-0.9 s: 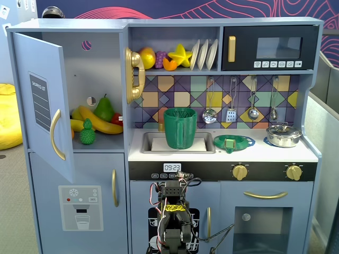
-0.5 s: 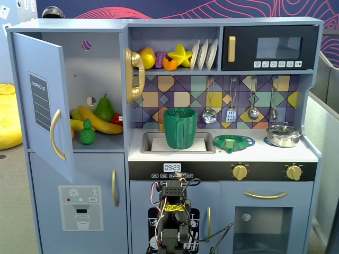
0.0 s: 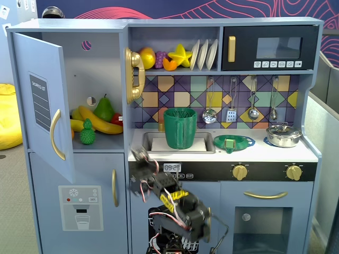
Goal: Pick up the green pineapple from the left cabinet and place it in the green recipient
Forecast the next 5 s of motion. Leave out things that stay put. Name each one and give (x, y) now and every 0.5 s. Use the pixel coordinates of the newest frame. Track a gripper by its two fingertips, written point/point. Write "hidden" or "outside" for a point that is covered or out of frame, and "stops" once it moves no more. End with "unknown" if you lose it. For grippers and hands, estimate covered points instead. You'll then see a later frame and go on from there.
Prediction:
green toy pineapple: (87, 133) (87, 133) (87, 133) (87, 133) (87, 133) (88, 132) (90, 129) (93, 122) (131, 105) hidden hidden
gripper: (125, 174)/(127, 174) (107, 134)/(118, 131) (99, 122)/(113, 119) (96, 125)/(110, 121) (93, 127)/(106, 124) (90, 126)/(102, 123) (87, 126)/(92, 125) (89, 116)/(94, 113) (143, 93)/(149, 92) (181, 88)/(187, 88) (183, 88)/(193, 89)

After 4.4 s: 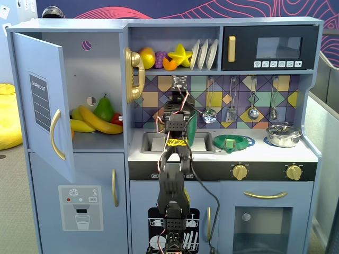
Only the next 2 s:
gripper: (180, 85)/(186, 86) (183, 88)/(189, 88) (183, 87)/(198, 89) (184, 137)/(198, 139) (180, 205)/(192, 208)

